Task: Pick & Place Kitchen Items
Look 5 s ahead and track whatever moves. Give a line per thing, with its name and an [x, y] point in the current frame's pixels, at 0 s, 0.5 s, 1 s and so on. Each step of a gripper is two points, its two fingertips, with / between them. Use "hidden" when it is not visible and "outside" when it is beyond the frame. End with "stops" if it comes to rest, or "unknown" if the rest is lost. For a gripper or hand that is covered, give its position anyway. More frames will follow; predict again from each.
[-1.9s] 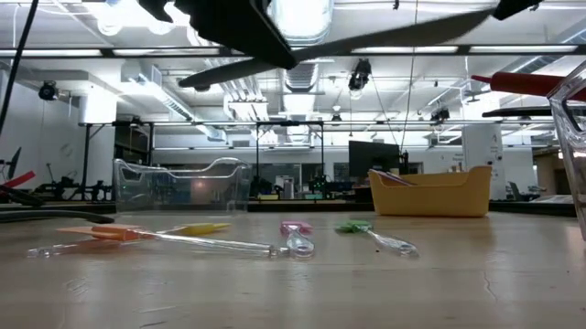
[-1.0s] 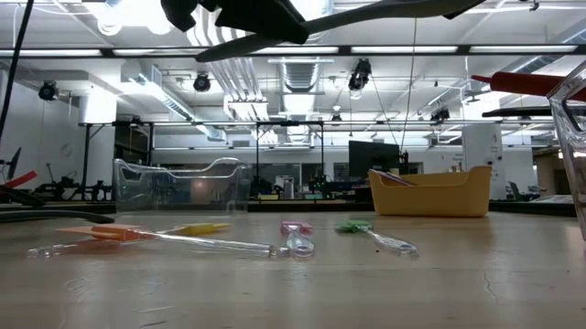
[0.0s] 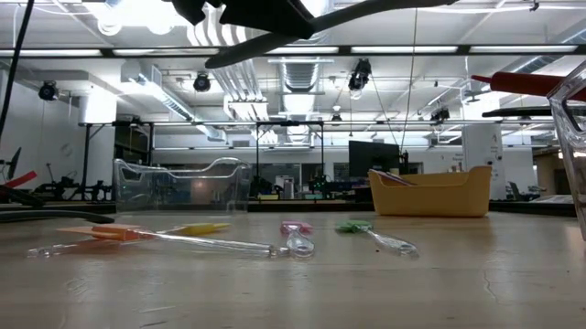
gray spatula: [333, 18] [406, 38] [478, 58] [529, 73] [544, 68] [550, 66] stops
black serving spoon: [44, 216] [44, 216] [44, 216] [44, 216] [44, 216] [44, 216] [44, 216] [44, 216] [35, 216] [26, 216] [20, 216]
red-handled utensil: [542, 86] [542, 86] [542, 86] [546, 93] [553, 91] stops
black-handled utensil: [542, 111] [542, 111] [542, 111] [550, 115] stops
robot's left gripper: [307, 22]/[307, 30] [304, 14]/[304, 23] [304, 14]/[306, 21] [304, 14]/[306, 20] [304, 14]/[306, 19] [300, 21]/[304, 24] [222, 88]/[224, 90] [85, 168]/[93, 176] [36, 209]/[48, 218] [16, 197]/[28, 205] outside/[9, 217]
robot's right gripper: outside outside outside outside outside outside outside outside/[520, 1] outside/[510, 4] outside/[510, 3] [513, 3]/[511, 6]

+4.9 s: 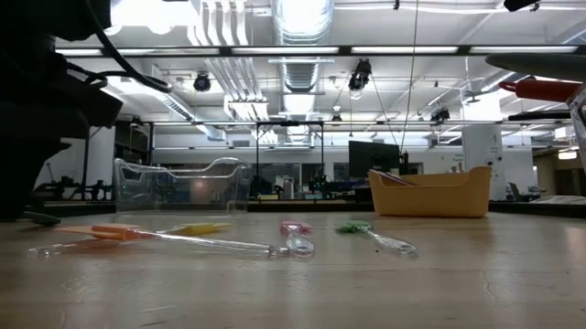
black serving spoon: [18, 217] [25, 216] [20, 217] [20, 225] [18, 228] [18, 224] [15, 226] [75, 218] [193, 179] [252, 115] [311, 51]
orange spatula with clear handle: [165, 239] [165, 239] [165, 239] [165, 239] [165, 239] [165, 239] [165, 239] [157, 235] [145, 230] stops
pink utensil with clear handle: [298, 238] [298, 238] [298, 238] [298, 238] [298, 238] [298, 238] [298, 238] [309, 238] [326, 238] stops
robot's left gripper: outside/[7, 211] outside outside outside [37, 202]/[32, 213] [62, 173]/outside [63, 214]/outside [46, 225]/[9, 232] [86, 182]/[68, 185] [204, 76]/[195, 82] [253, 55]/[246, 65]
robot's right gripper: [513, 3]/[511, 6] [514, 1]/[511, 7] outside/[512, 7] [525, 11]/[521, 17] [518, 13]/[515, 16] [496, 23]/[493, 27] [475, 33]/[474, 37] [475, 32]/[474, 34] [469, 20]/[469, 23] outside outside

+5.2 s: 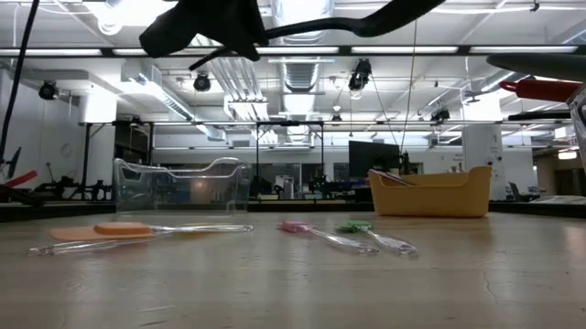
gray spatula: [553, 66] [553, 66] [553, 66] [553, 66] [553, 66] [553, 66] [557, 73] [564, 82] stops
black serving spoon: [334, 26] [334, 6] [369, 4] [403, 1] hidden hidden [490, 37] hidden [508, 28] [514, 29] [518, 30]
robot's left gripper: [261, 45]/[255, 55] [273, 26]/[268, 37] [276, 17]/[271, 29] outside/[268, 16] outside outside outside outside outside outside [223, 61]/[230, 65]
robot's right gripper: outside outside/[419, 3] outside outside outside outside outside outside outside outside outside

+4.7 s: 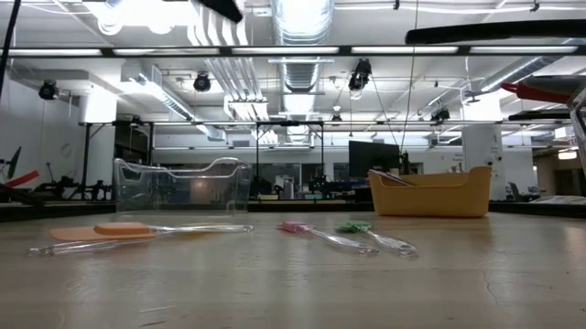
robot's left gripper: [237, 13]/[241, 15] [216, 70]/[226, 74] [216, 99]/[224, 109] [252, 101]/[259, 108] [266, 104]/[274, 105] [268, 114]/[278, 111] [279, 105]/[291, 100] [286, 90]/[300, 82] [285, 92]/[301, 80] [274, 119]/[291, 105] [267, 126]/[285, 113]
robot's right gripper: outside outside [412, 29]/[412, 29] [385, 12]/[385, 12] [445, 3]/[445, 3] [475, 10]/[475, 10] [473, 49]/[473, 50] [473, 60]/[473, 60] stops

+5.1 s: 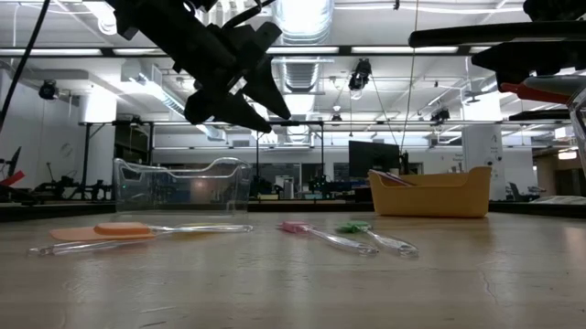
robot's left gripper: [267, 126]/[285, 113] [268, 125]/[286, 112] [269, 124]/[286, 112] [270, 124]/[287, 111] [258, 148]/[275, 134] [255, 150]/[273, 136] [255, 149]/[274, 135] [277, 130]/[294, 112] [282, 101]/[298, 77] [222, 155]/[239, 146] [172, 218]/[184, 227]

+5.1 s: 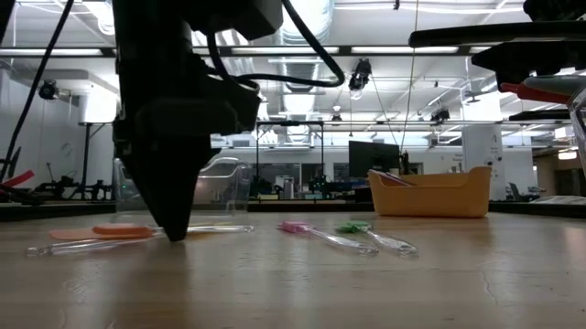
orange spatula with clear handle: [145, 230] [151, 228] [156, 225] [181, 169] [203, 138] [194, 147] [188, 163] [182, 195] [179, 211] stops
robot's left gripper: [166, 225]/[178, 234] [158, 232]/[161, 237] [164, 221]/[164, 223] [190, 167]/[191, 168] [208, 131]/[210, 132] [193, 143]/[193, 144] [185, 163]/[187, 166] [185, 163]/[187, 168] [210, 146]/[215, 151] [233, 135]/[240, 134] [234, 128]/[244, 124]

